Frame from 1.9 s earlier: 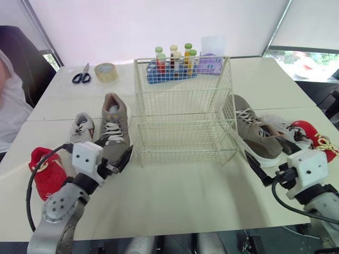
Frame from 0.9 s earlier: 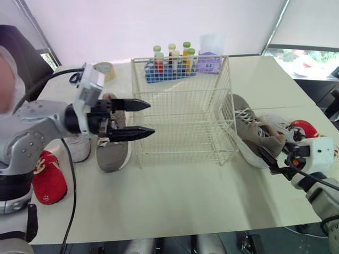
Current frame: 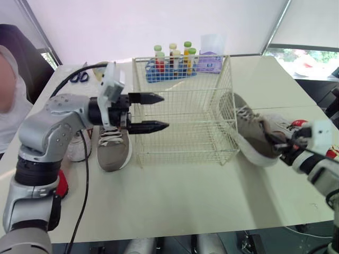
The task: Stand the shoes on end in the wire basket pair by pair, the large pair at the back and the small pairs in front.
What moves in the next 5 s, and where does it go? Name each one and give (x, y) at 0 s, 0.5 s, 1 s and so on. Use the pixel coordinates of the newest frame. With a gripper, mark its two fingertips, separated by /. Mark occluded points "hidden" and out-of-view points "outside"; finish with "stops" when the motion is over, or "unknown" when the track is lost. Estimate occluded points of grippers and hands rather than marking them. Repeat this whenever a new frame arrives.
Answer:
large grey sneaker: (250, 130) (265, 51) (226, 44) (203, 56) (206, 59) (213, 24) (217, 22) (216, 14) (215, 6) (212, 28) (210, 49)
left gripper: (165, 99)/(169, 125) (164, 74)/(170, 92) (148, 54)/(155, 64) (142, 52)/(149, 59) (148, 59)/(156, 62) (154, 43)/(160, 43) (163, 43)/(169, 42) (156, 52)/(166, 53) (150, 60)/(162, 64) (149, 62)/(161, 68) (148, 64)/(160, 72)
right gripper: (264, 134)/(270, 132) (300, 58)/(306, 53) (266, 50)/(270, 39) (238, 61)/(241, 48) (240, 73)/(262, 12) (269, 69)/(275, 62) (235, 8)/(244, 11) (243, 4)/(252, 5) (252, 0)/(260, 0) (239, 28)/(246, 18) (226, 57)/(233, 37)

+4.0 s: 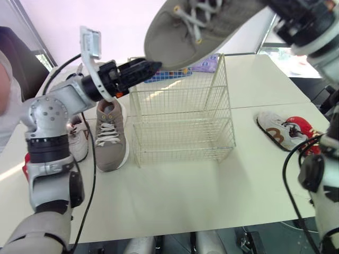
large grey sneaker: (215, 6) (212, 28) (210, 49) (207, 68) (204, 71) (206, 73) (207, 74) (208, 74) (208, 72) (209, 72) (210, 74)
large grey sneaker: (111, 133) (111, 133) (111, 133) (111, 133) (111, 134) (113, 132) (115, 130) (115, 128) (107, 52) (154, 7) (177, 24)
white wire basket: (182, 111) (182, 111) (182, 111) (182, 111) (181, 111) (185, 111) (186, 111) (187, 110) (188, 108) (191, 107) (192, 107)
left gripper: (150, 60)/(162, 64) (149, 62)/(161, 68) (148, 64)/(160, 72) (148, 66)/(160, 75) (139, 66)/(151, 76) (99, 80)/(116, 87) (96, 98)/(111, 101) (103, 102)/(111, 105) (86, 21)/(92, 22) outside outside
right gripper: (252, 0)/(260, 0) (239, 28)/(246, 18) (226, 57)/(233, 37) (220, 75)/(228, 46) (246, 52)/(256, 16) (225, 85)/(230, 42) (203, 115)/(204, 69) (205, 112)/(208, 64) (206, 106)/(212, 59) (207, 101)/(215, 54) (207, 102)/(216, 54)

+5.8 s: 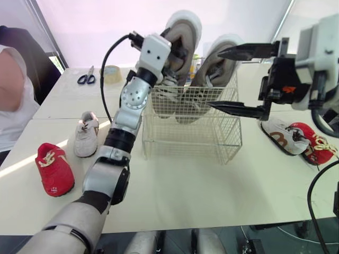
large grey sneaker: (210, 78) (207, 84) (206, 88) (211, 85) (213, 82) stops
large grey sneaker: (176, 64) (171, 75) (168, 82) (175, 77) (174, 74) (174, 73) stops
small white sneaker: (284, 136) (281, 137) (280, 139) (285, 139) (286, 139) (288, 138) (288, 138) (288, 138) (277, 128) (249, 102) (221, 76)
small white sneaker: (86, 134) (87, 139) (87, 143) (85, 139) (83, 139) (84, 139) (85, 139) (85, 139) (84, 139) stops
white wire basket: (192, 111) (189, 116) (188, 120) (192, 117) (191, 116) stops
left gripper: (170, 28)/(179, 36) (162, 48)/(169, 57) (153, 64)/(164, 75) (146, 65)/(171, 77) (145, 67)/(166, 81) (154, 79)/(161, 100) (173, 96)/(174, 121) (175, 99)/(178, 123) (175, 94)/(180, 118) (171, 80)/(177, 99) (167, 66)/(175, 81)
right gripper: (207, 103)/(217, 55) (207, 102)/(217, 54) (206, 101)/(216, 53) (205, 102)/(215, 54) (217, 93)/(231, 49) (268, 80)/(297, 54) (295, 138)/(323, 130) (290, 144)/(311, 135) (279, 138)/(294, 127) (260, 114)/(272, 103) (242, 89)/(249, 79)

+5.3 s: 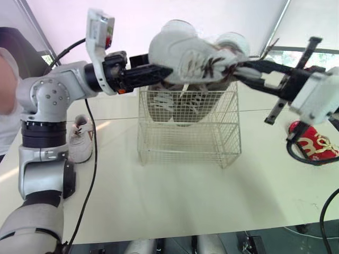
small white sneaker: (204, 61) (194, 67) (199, 46) (210, 43) (221, 41) (231, 38) (231, 85) (222, 104) (214, 112) stops
left gripper: (165, 57)/(173, 70) (165, 62)/(172, 65) (165, 47)/(172, 46) (165, 55)/(173, 58) (166, 62)/(174, 70) (166, 70)/(176, 81) (165, 74)/(172, 90) (165, 75)/(174, 92) (164, 75)/(173, 93) (159, 76)/(169, 93) (137, 89)/(146, 101)
right gripper: (231, 75)/(236, 65) (221, 79)/(226, 69) (259, 60)/(282, 28) (250, 49)/(269, 26) (242, 38)/(256, 24) (233, 28)/(243, 22) (233, 84)/(238, 65) (220, 107)/(226, 83) (218, 111)/(224, 83) (235, 100)/(242, 67) (233, 105)/(237, 67)

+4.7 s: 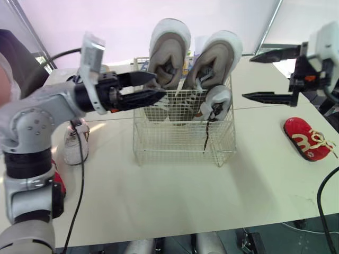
large grey sneaker: (207, 77) (209, 78) (212, 78) (213, 77) (214, 77) (216, 77) (221, 78) (225, 78) (221, 79) (217, 79) (217, 79)
large grey sneaker: (166, 71) (168, 71) (171, 70) (172, 70) (173, 69) (175, 69) (181, 70) (185, 70) (182, 70) (177, 69) (177, 69)
small white sneaker: (211, 113) (214, 113) (216, 113) (217, 113) (217, 113) (219, 112) (224, 113) (227, 114) (223, 114) (217, 116) (217, 117)
small white sneaker: (76, 141) (79, 140) (81, 138) (99, 115) (120, 87) (140, 69) (159, 86) (174, 102) (172, 108) (161, 107) (161, 108)
small red sneaker: (307, 139) (309, 141) (312, 142) (313, 142) (313, 142) (314, 143) (319, 146) (323, 149) (319, 147) (315, 144) (316, 144)
white wire basket: (184, 113) (186, 113) (189, 113) (190, 112) (190, 112) (192, 112) (197, 113) (201, 113) (197, 113) (190, 114) (190, 114)
left gripper: (157, 76)/(167, 93) (124, 97)/(131, 107) (90, 119)/(96, 121) (94, 96)/(101, 97) (108, 63)/(116, 65) (123, 41)/(133, 44) (146, 64)/(154, 71) (164, 84)/(173, 95) (157, 88)/(175, 102) (135, 83)/(155, 101) (126, 85)/(143, 101)
right gripper: (242, 95)/(249, 60) (228, 111)/(230, 71) (214, 127)/(210, 81) (211, 127)/(207, 81) (212, 123)/(208, 78) (213, 120)/(209, 75) (213, 120)/(210, 75) (212, 120)/(211, 75) (212, 119)/(211, 74) (213, 117)/(213, 72) (222, 109)/(227, 66)

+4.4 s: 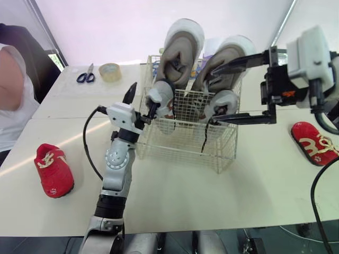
large grey sneaker: (217, 79) (217, 79) (218, 79) (216, 79) (208, 79) (207, 79) (207, 79) (209, 79) stops
large grey sneaker: (177, 69) (177, 69) (178, 69) (176, 69) (168, 69) (167, 69) (167, 69) (169, 69) stops
small white sneaker: (217, 116) (217, 117) (218, 117) (216, 117) (210, 116) (209, 115) (209, 115) (211, 115) (213, 115) stops
small white sneaker: (162, 107) (161, 108) (160, 108) (159, 109) (152, 109) (152, 110) (152, 110) (153, 109) stops
small red sneaker: (315, 144) (316, 144) (316, 144) (314, 143) (306, 139) (306, 138) (311, 119) (265, 75) (215, 62) (203, 63) (201, 57)
white wire basket: (190, 114) (190, 114) (190, 114) (188, 114) (181, 113) (181, 113) (181, 113) (182, 114) stops
left gripper: (137, 82)/(157, 101) (128, 85)/(145, 101) (119, 88)/(133, 101) (123, 80)/(130, 95) (156, 99)/(158, 116) (166, 104)/(167, 123) (164, 98)/(166, 114) (155, 61)/(161, 68) (155, 46)/(164, 50) (164, 57)/(172, 61) (162, 57)/(169, 59)
right gripper: (211, 118)/(210, 73) (220, 111)/(224, 67) (229, 103)/(238, 61) (268, 94)/(290, 63) (313, 137)/(331, 123) (304, 148)/(329, 139) (306, 135)/(329, 120) (279, 98)/(293, 70) (243, 83)/(250, 48) (232, 82)/(238, 48) (240, 84)/(259, 39)

